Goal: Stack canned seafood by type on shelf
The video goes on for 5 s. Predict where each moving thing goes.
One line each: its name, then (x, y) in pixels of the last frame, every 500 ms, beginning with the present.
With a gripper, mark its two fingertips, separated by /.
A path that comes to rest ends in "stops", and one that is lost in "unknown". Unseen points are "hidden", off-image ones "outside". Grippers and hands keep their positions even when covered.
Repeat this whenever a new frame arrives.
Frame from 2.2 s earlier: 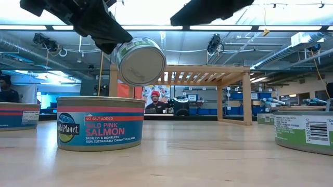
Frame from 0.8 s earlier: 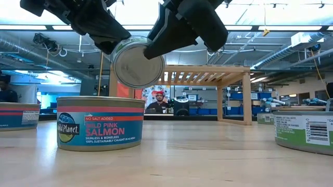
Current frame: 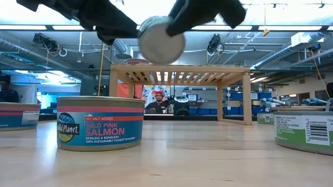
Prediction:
green-labelled tuna can: (161, 41) (188, 24) (211, 41) (219, 53) (223, 61) (223, 63) (220, 65) (217, 65) (216, 65) (218, 65) (220, 66)
robot's left gripper: (139, 36)/(136, 29) (134, 43)/(129, 35) (133, 43)/(127, 35) (136, 44)/(130, 37) (136, 43)/(130, 36) (136, 43)/(130, 36) (136, 43)/(130, 36) (135, 45)/(129, 37) (133, 50)/(127, 43) stops
robot's right gripper: (170, 32)/(168, 25) (194, 14)/(193, 5) (215, 39)/(213, 31) (225, 57)/(222, 50) (225, 65)/(223, 56) (224, 67)/(220, 55) (213, 69)/(211, 63) (206, 57)/(205, 53) (210, 57)/(210, 57) (216, 64)/(216, 64) (212, 64)/(212, 64)

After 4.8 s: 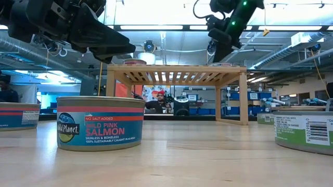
robot's left gripper: (134, 48)/(128, 41) (133, 48)/(127, 41) (130, 44)/(126, 41) (128, 39)/(127, 38) (150, 16)/(150, 16) (167, 12)/(167, 12) (160, 9)/(160, 8) (157, 16)/(157, 16) (146, 12)/(146, 12) (112, 54)/(112, 53) (106, 81)/(103, 72)
robot's right gripper: (213, 64)/(213, 64) (210, 61)/(210, 61) (207, 39)/(207, 39) (206, 14)/(206, 15) (207, 38)/(207, 38) (210, 30)/(210, 31) (221, 18)/(221, 18) (236, 45)/(235, 46) (243, 36)/(241, 38) (235, 41)/(234, 43) (228, 49)/(228, 50)

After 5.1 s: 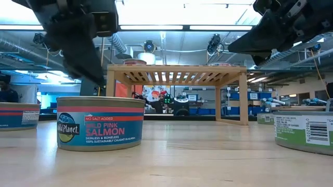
blue and pink salmon can: (100, 124) (100, 124) (98, 124) (102, 120) (127, 104) (148, 90) (153, 94) (161, 87) (163, 62) (164, 37) (157, 35)
robot's left gripper: (103, 85)/(101, 75) (101, 100)/(101, 91) (92, 113)/(89, 104) (99, 103)/(99, 103) (134, 76)/(134, 76) (148, 61)/(148, 61) (150, 77)/(150, 77) (161, 52)/(161, 52) (162, 31)/(162, 31) (164, 18)/(164, 18) outside

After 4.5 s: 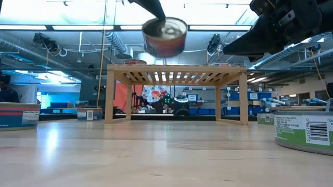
blue and pink salmon can: (164, 37) (157, 35) (150, 33) (143, 40) (140, 56) (141, 60) stops
robot's left gripper: (164, 18)/(164, 18) outside (143, 15)/(143, 15) (138, 28)/(138, 28) (136, 50)/(136, 50) (137, 53)/(137, 53) (134, 56)/(134, 56) (133, 56)/(135, 55) (137, 49)/(138, 48) (163, 31)/(163, 31) (159, 25)/(159, 25)
robot's right gripper: (223, 51)/(223, 52) (223, 51)/(223, 52) (223, 51)/(223, 52) (219, 51)/(219, 52) (219, 52)/(219, 52) (219, 52)/(219, 53) (219, 52)/(219, 53) (219, 52)/(219, 53) (219, 52)/(219, 53) (220, 54)/(220, 55) (219, 71)/(219, 71)

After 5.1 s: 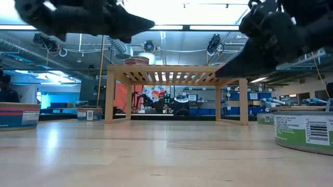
robot's left gripper: (154, 24)/(154, 23) (143, 26)/(143, 26) (144, 28)/(144, 28) (141, 35)/(141, 35) (139, 42)/(139, 42) (139, 42)/(139, 42) (139, 42)/(139, 42) (139, 36)/(139, 35) (139, 36)/(139, 35) (139, 38)/(138, 38) (139, 38)/(138, 38)
robot's right gripper: (215, 75)/(215, 76) (208, 67)/(207, 70) (201, 48)/(200, 57) (194, 20)/(194, 33) (187, 14)/(186, 29) (216, 23)/(212, 35) (287, 62)/(286, 62) (293, 87)/(293, 87) (298, 99)/(298, 99) (319, 107)/(319, 107) (287, 100)/(287, 100)

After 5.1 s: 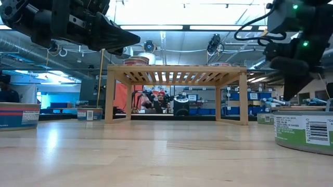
robot's right gripper: (286, 101)/(286, 100) (302, 112)/(302, 112) (312, 104)/(312, 104) (286, 84)/(286, 84) (270, 84)/(270, 84) (277, 108)/(277, 108) (278, 107)/(278, 107) (264, 93)/(264, 93) (258, 89)/(258, 89) (267, 93)/(267, 93) (275, 104)/(275, 104)

